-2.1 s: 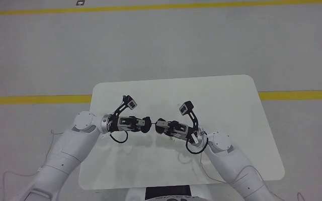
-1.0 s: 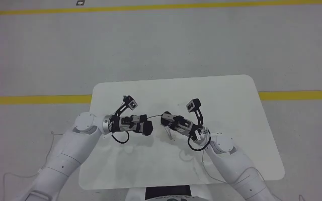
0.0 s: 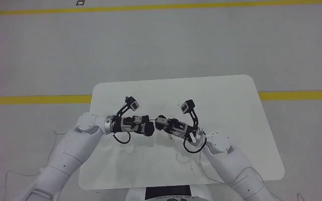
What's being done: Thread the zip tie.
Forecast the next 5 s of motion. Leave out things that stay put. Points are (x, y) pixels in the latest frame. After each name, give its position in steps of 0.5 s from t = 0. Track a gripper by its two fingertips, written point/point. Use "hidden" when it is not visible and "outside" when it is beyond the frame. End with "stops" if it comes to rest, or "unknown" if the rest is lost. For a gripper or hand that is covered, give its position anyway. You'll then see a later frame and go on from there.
black zip tie: (146, 120) (147, 123) (147, 126) (147, 126) (146, 126) (146, 126) (146, 126) (145, 126) (143, 121) (134, 111) (131, 109)
left gripper: (149, 119)/(154, 129) (152, 122)/(155, 128) (154, 124)/(155, 128) (154, 125)/(155, 128) (155, 126)/(155, 128) (155, 126)/(155, 128) (155, 126)/(155, 128) (154, 126)/(154, 127) (153, 119)/(153, 121) (143, 108)/(143, 110) (140, 106)/(140, 108)
right gripper: (155, 120)/(155, 121) (156, 123)/(156, 124) (157, 126)/(157, 127) (157, 126)/(157, 128) (156, 126)/(156, 128) (157, 125)/(157, 128) (158, 123)/(157, 128) (160, 119)/(159, 128) (164, 117)/(162, 127) (165, 117)/(163, 127) (155, 126)/(163, 126)

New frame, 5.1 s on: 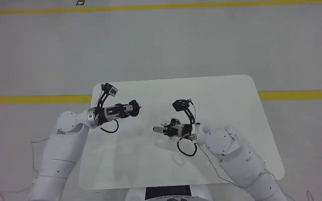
right gripper: (153, 129)/(164, 126) (153, 133)/(167, 125) (153, 138)/(170, 124) (151, 141)/(169, 125) (152, 140)/(168, 125) (156, 138)/(170, 126) (159, 137)/(170, 127) (161, 136)/(170, 129) (162, 134)/(168, 130) (164, 133)/(167, 131) (164, 132)/(166, 131)

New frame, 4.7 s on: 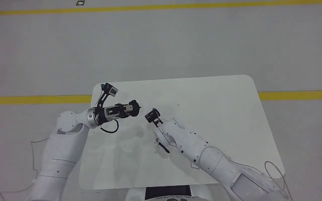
black zip tie: hidden hidden hidden (160, 127) (154, 113) (150, 100) (149, 96) (148, 96) (146, 97) stops
right gripper: (165, 133)/(166, 132) (164, 132)/(166, 131) (162, 132)/(163, 131) (159, 126)/(161, 125) (154, 111)/(156, 110) (150, 98)/(152, 97) (150, 94)/(152, 93) (148, 94)/(150, 93) (146, 95)/(147, 94) stops

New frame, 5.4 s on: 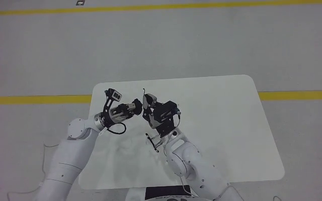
black zip tie: (133, 108) (133, 108) (133, 108) (133, 108) (133, 108) (133, 108) (133, 108) (133, 108) (133, 108) (128, 106) (121, 103)
black zip tie: (144, 97) (144, 98) (144, 98) (144, 99) (143, 101) (143, 102) (143, 103) (143, 104) (143, 105) (136, 100) (127, 94)
left gripper: (141, 105)/(142, 106) (141, 105)/(142, 106) (141, 105)/(142, 106) (141, 105)/(142, 106) (141, 105)/(142, 106) (141, 105)/(142, 106) (141, 105)/(142, 106) (141, 105)/(142, 106) (141, 105)/(142, 106) (136, 102)/(136, 103) (128, 98)/(129, 100)
right gripper: (144, 95)/(145, 94) (144, 95)/(145, 94) (144, 96)/(146, 95) (145, 97)/(146, 96) (144, 98)/(145, 98) (144, 100)/(145, 99) (142, 101)/(146, 99) (140, 104)/(154, 96) (137, 107)/(162, 92) (137, 109)/(165, 90) (139, 110)/(164, 89)

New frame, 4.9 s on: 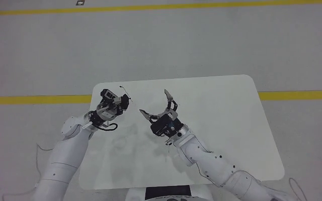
black zip tie: (127, 94) (128, 92) (128, 92) (128, 92) (128, 92) (128, 93) (129, 95) (132, 97) (135, 98) (137, 98) (138, 99)
right gripper: (139, 110)/(165, 89) (136, 112)/(159, 89) (133, 110)/(155, 88) (132, 104)/(141, 93) (132, 101)/(136, 96) (133, 100)/(134, 98) (136, 99)/(136, 98) (140, 99)/(140, 98) (143, 99)/(144, 98) (145, 99)/(146, 98) (147, 100)/(147, 99)

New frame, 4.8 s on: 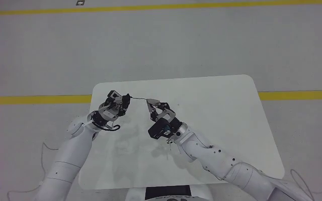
black zip tie: (123, 102) (123, 102) (123, 102) (123, 103) (123, 103) (124, 104) (125, 105) (127, 107) (127, 109) (126, 111) (123, 110)
black zip tie: (138, 98) (139, 99) (140, 99) (141, 100) (139, 102) (136, 106) (133, 109) (135, 111) (135, 113) (134, 114) (132, 114)
left gripper: (130, 97)/(130, 99) (130, 97)/(130, 99) (130, 98)/(130, 99) (130, 98)/(130, 99) (130, 98)/(130, 100) (131, 99)/(131, 101) (132, 101)/(132, 102) (134, 103)/(134, 104) (135, 105)/(135, 107) (133, 106)/(133, 108) (130, 105)/(130, 107)
right gripper: (146, 99)/(147, 98) (147, 100)/(148, 99) (148, 101)/(148, 100) (148, 102)/(149, 101) (149, 104)/(155, 99) (150, 107)/(166, 94) (153, 108)/(176, 90) (163, 104)/(182, 90) (167, 100)/(182, 91) (171, 97)/(182, 91) (171, 97)/(182, 91)

